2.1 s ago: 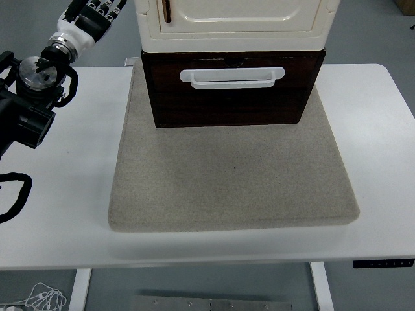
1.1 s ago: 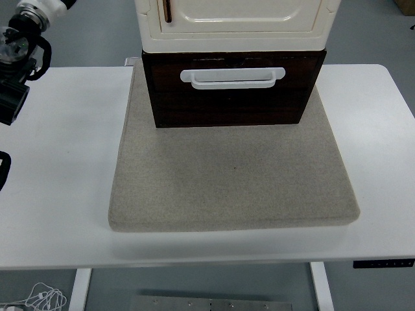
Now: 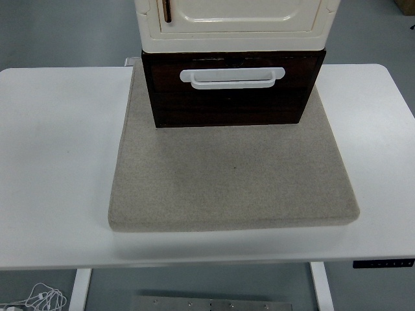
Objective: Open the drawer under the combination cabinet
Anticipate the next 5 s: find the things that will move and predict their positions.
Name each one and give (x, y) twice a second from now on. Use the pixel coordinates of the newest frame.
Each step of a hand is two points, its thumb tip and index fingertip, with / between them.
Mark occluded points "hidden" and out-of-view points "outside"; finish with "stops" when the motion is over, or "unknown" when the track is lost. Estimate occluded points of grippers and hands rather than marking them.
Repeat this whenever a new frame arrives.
black and white robot hand: outside outside (275, 36)/(300, 9) (231, 109)/(269, 58) (215, 110)/(245, 65) (222, 118)/(250, 76) (224, 116)/(249, 75) (224, 115)/(246, 74) (223, 119)/(245, 77) (225, 123)/(247, 81) (225, 126)/(249, 85)

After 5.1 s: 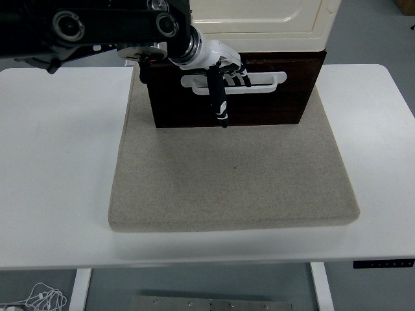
dark wooden drawer with white handle: (235, 80) (236, 84) (237, 88) (238, 91) (239, 94) (239, 96) stops
black and white robot hand: (225, 126)/(250, 86) (227, 134)/(256, 96) (228, 141)/(261, 105) (227, 149)/(264, 114) (225, 156)/(266, 122) (225, 160)/(270, 127) (241, 151)/(294, 115) (302, 97)/(373, 42) outside outside outside

